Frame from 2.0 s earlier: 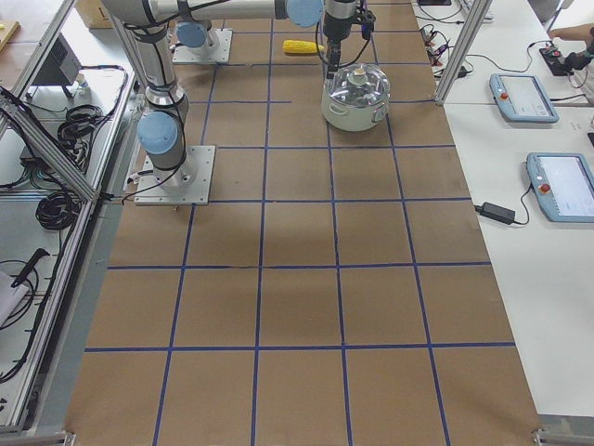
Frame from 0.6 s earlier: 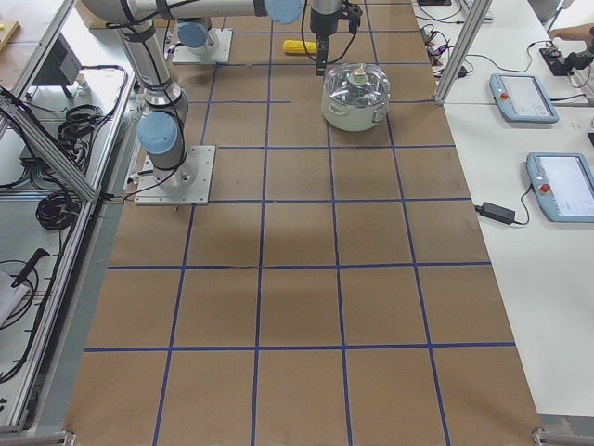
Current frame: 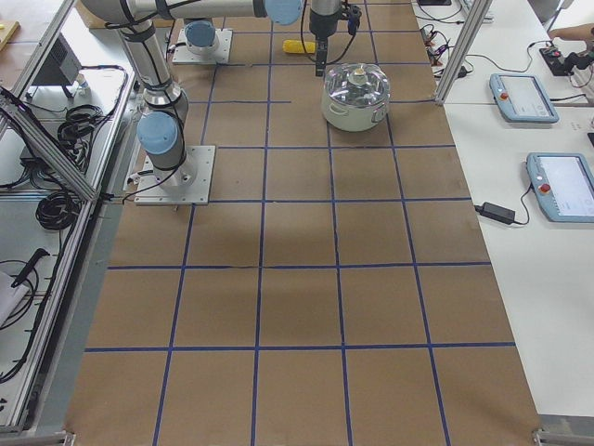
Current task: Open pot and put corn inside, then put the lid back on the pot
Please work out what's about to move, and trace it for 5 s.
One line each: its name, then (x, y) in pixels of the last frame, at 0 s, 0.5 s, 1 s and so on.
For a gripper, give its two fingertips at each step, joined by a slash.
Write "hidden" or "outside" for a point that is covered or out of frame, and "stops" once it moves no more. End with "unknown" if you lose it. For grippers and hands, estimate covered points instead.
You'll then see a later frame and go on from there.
robot's left gripper: outside outside (317, 6)/(318, 16) (309, 23)/(311, 33) (303, 32)/(305, 43) (300, 35)/(302, 46) (300, 40)/(302, 50) (301, 41)/(303, 50) (303, 42)/(304, 45) (309, 20)/(310, 22) (314, 7)/(315, 9)
robot's right gripper: (320, 57)/(319, 76) (320, 57)/(319, 76) (320, 58)/(319, 77) (320, 58)/(319, 78) (318, 55)/(318, 74) (319, 54)/(319, 73) (336, 55)/(337, 75) (346, 52)/(350, 71) (352, 49)/(358, 66) (354, 55)/(360, 72) (357, 59)/(363, 75)

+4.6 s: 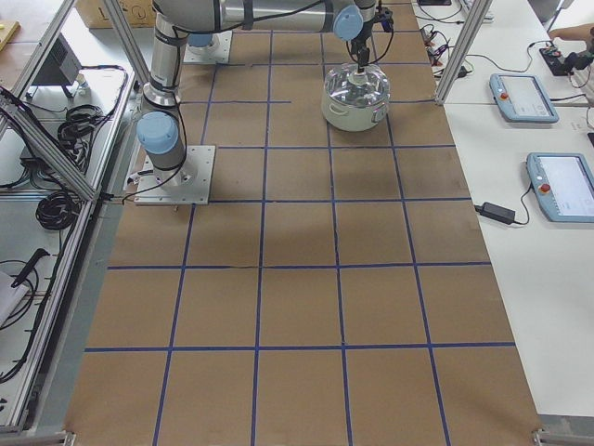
yellow corn cob: hidden hidden hidden hidden hidden hidden hidden hidden (340, 30) (347, 40) (359, 55)
glass pot lid: (357, 84) (357, 84) (357, 84) (357, 84) (356, 84) (358, 81) (359, 72) (359, 70) (358, 70) (355, 70) (351, 68)
robot's left gripper: (311, 15)/(311, 17) (314, 8)/(315, 9) (313, 8)/(314, 10) (313, 10)/(314, 12) (312, 12)/(313, 14) (315, 10)/(315, 12) (318, 7)/(319, 9) (322, 8)/(323, 10) (332, 23)/(334, 24) (353, 44)/(355, 46) (365, 58)/(368, 60)
robot's right gripper: (354, 56)/(360, 73) (357, 59)/(363, 76) (357, 64)/(363, 79) (358, 68)/(362, 78) (358, 70)/(361, 78) (360, 66)/(363, 75) (362, 56)/(365, 65) (364, 51)/(367, 61) (362, 52)/(364, 62) (359, 52)/(360, 62) (358, 52)/(359, 62)

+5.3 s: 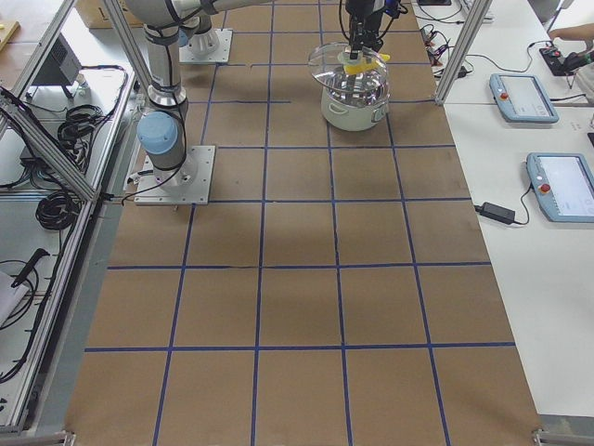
yellow corn cob: (366, 64) (364, 69) (362, 73) (360, 79) (356, 86) (354, 93) stops
glass pot lid: (348, 67) (337, 69) (327, 72) (320, 73) (320, 73) (320, 72) (322, 70) (324, 67) (326, 67) (328, 66) (331, 67)
robot's left gripper: (366, 61)/(368, 63) (363, 67)/(365, 69) (361, 70)/(364, 72) (356, 67)/(368, 76) (359, 55)/(371, 66) (362, 16)/(370, 27) outside/(348, 4) outside stops
robot's right gripper: (352, 49)/(353, 59) (339, 50)/(340, 60) (329, 54)/(330, 65) (324, 56)/(325, 66) (324, 55)/(325, 66) (324, 55)/(325, 65) (326, 52)/(327, 62) (329, 50)/(330, 60) stops

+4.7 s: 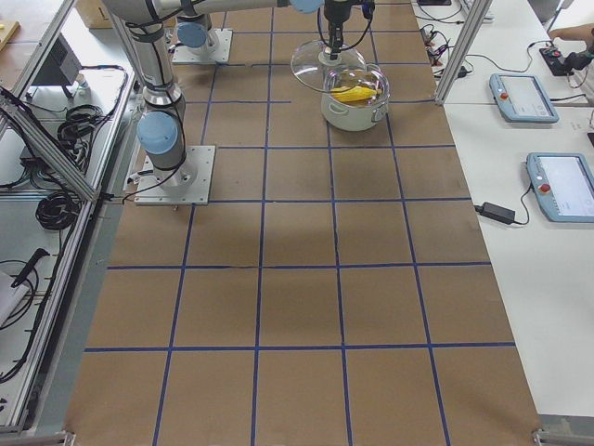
glass pot lid: (329, 66) (333, 68) (338, 70) (342, 76) (347, 80) (355, 77) (358, 76) (358, 76) stops
robot's right gripper: (332, 49)/(334, 59) (333, 49)/(334, 60) (340, 53)/(343, 63) (347, 62)/(350, 72) (346, 67)/(349, 77) (356, 62)/(359, 71) (361, 60)/(365, 69) (360, 60)/(363, 69) (358, 62)/(362, 71) stops

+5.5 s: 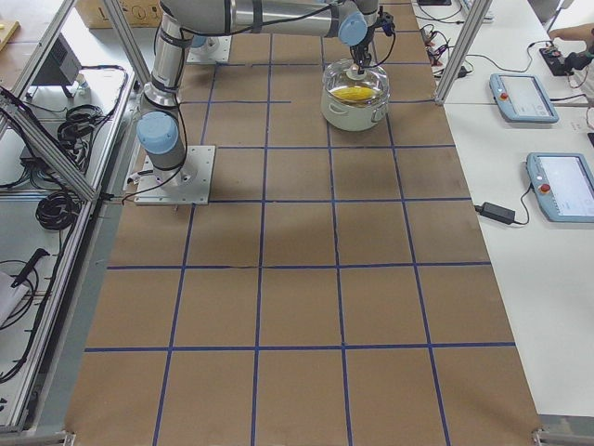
robot's right gripper: (357, 65)/(361, 74) (356, 61)/(363, 75) (356, 57)/(363, 73) (361, 50)/(367, 67) (361, 50)/(365, 68) (352, 49)/(356, 68) (338, 48)/(341, 67) (329, 49)/(333, 68) stops

